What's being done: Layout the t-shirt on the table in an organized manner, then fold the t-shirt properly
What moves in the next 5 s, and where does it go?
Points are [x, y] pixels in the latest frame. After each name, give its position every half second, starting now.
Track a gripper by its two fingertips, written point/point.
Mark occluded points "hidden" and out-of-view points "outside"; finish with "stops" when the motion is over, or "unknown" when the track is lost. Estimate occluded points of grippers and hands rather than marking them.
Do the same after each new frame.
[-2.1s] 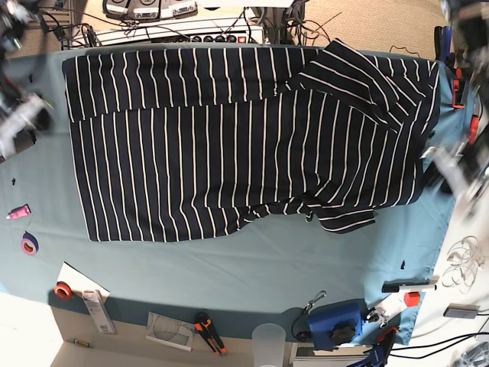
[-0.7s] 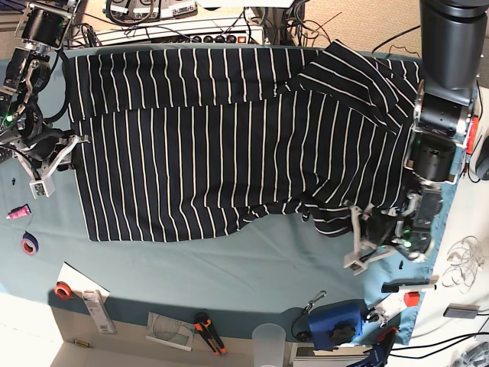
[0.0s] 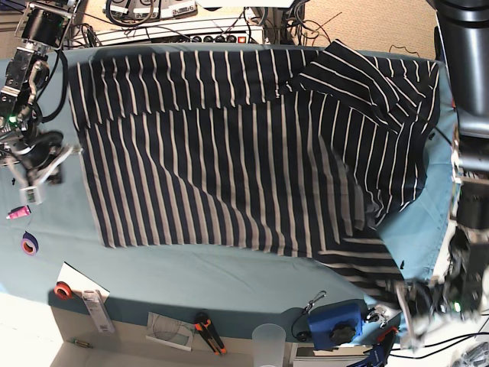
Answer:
navy white-striped t-shirt: [256, 151] [257, 153] [257, 153] [257, 153] [257, 153] [257, 153] [256, 162] [256, 167] [256, 164] [255, 157] [254, 146]
robot's left gripper: [403, 305]/[401, 305] [396, 317]/[395, 316] [396, 316]/[395, 315] [390, 316]/[388, 315] [390, 315]/[389, 315] [390, 315]/[389, 315] [390, 331]/[388, 331] [356, 354]/[355, 353] [370, 326]/[369, 326] [382, 265]/[381, 265] [387, 193]/[386, 192]
robot's right gripper: [67, 171]/[64, 172] [40, 177]/[36, 177] [56, 189]/[40, 187] [88, 240]/[74, 236] [112, 222]/[100, 220] [118, 222]/[117, 222] [99, 243]/[98, 243] [81, 240]/[81, 239] [88, 231]/[87, 231] [88, 201]/[88, 201] [85, 192]/[84, 192]

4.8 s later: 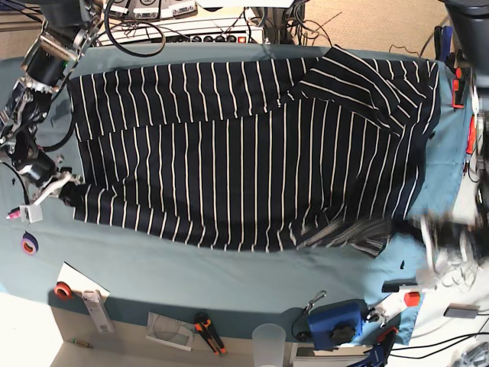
navy white-striped t-shirt: [252, 151] [256, 141] [258, 135] [258, 131] [258, 127] [258, 123] stops
robot's left gripper: [394, 239]/[393, 238] [399, 177]/[398, 176] [394, 147]/[393, 146] [381, 128]/[379, 127] [368, 99]/[367, 98] [367, 86]/[366, 85] [363, 79]/[362, 78] [372, 80]/[370, 79] [394, 89]/[393, 88] [397, 84]/[389, 79] [395, 92]/[381, 81]
robot's right gripper: [85, 198]/[84, 198] [83, 193]/[82, 193] [83, 169]/[82, 169] [69, 167]/[68, 168] [65, 163]/[64, 163] [68, 151]/[67, 151] [77, 144]/[76, 144] [78, 143]/[77, 143] [91, 141]/[90, 141] [86, 136]/[85, 137] [61, 167]/[56, 168]

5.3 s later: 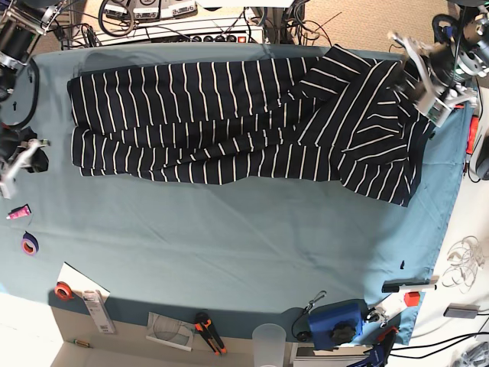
robot's left gripper: [410, 102]/[394, 91] [447, 120]/[430, 111] [452, 123]/[434, 115] [452, 123]/[434, 115] [452, 125]/[434, 117] [451, 125]/[434, 117] [451, 125]/[434, 117] stops
robot's right gripper: [50, 160]/[44, 161] [73, 155]/[67, 157] [71, 152]/[71, 152] [99, 136]/[99, 136] [91, 136]/[81, 140] [68, 161]/[57, 161] [95, 157]/[85, 156] [75, 167]/[73, 167] [79, 159]/[70, 160] [99, 202]/[90, 205] [133, 178]/[124, 184]

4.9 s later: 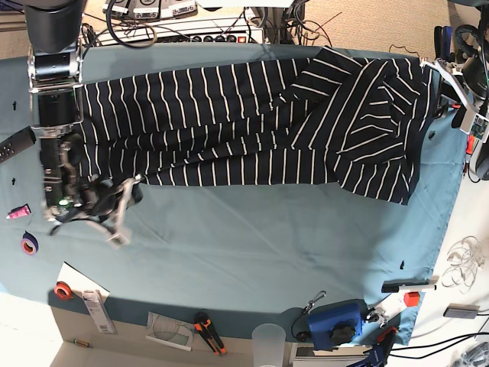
robot's right gripper: [138, 187]/[129, 193] [128, 173]/[119, 178] [132, 154]/[124, 159] [129, 156]/[122, 162] [120, 147]/[114, 155] [144, 157]/[135, 163] [122, 131]/[114, 137] [93, 123]/[86, 129] [100, 142]/[92, 149] [102, 158]/[93, 164] [89, 144]/[80, 149]

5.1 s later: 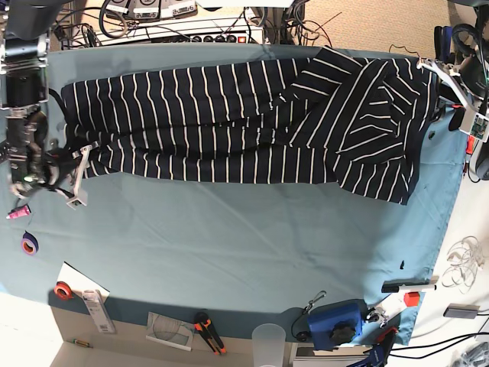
robot's left gripper: [451, 131]/[433, 124] [453, 145]/[436, 137] [430, 142]/[413, 136] [427, 157]/[412, 156] [427, 148]/[412, 148] [487, 159]/[473, 161] [487, 156]/[474, 158] [487, 156]/[474, 158] [487, 157]/[474, 159] [486, 159]/[472, 161] [485, 162]/[472, 163]
robot's right gripper: [93, 143]/[85, 148] [86, 122]/[79, 126] [86, 138]/[79, 142] [47, 169]/[39, 170] [68, 123]/[63, 122] [71, 131]/[65, 130] [106, 126]/[99, 124] [70, 130]/[63, 127] [79, 123]/[71, 120] [103, 132]/[99, 128] [106, 138]/[101, 133]

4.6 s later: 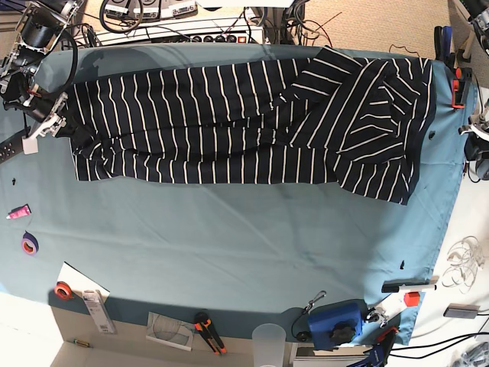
navy white-striped t-shirt: [258, 125] [260, 125] [261, 126] [261, 126] [257, 127] [249, 131] [241, 135] [238, 136] [243, 136] [257, 136] [275, 136]
robot's left gripper: [485, 160]/[471, 162] [485, 162]/[472, 163] [478, 164]/[464, 165] [425, 151]/[412, 150] [409, 143]/[398, 141] [411, 154]/[410, 154] [411, 157]/[410, 157] [412, 170]/[402, 170] [480, 170]/[468, 170] outside outside
robot's right gripper: [104, 133]/[100, 128] [109, 143]/[103, 139] [129, 143]/[122, 141] [113, 138]/[105, 137] [109, 137]/[104, 135] [101, 136]/[99, 136] [74, 139]/[72, 138] [72, 138]/[71, 137] [67, 144]/[65, 144] [123, 165]/[121, 166] [230, 145]/[228, 147]

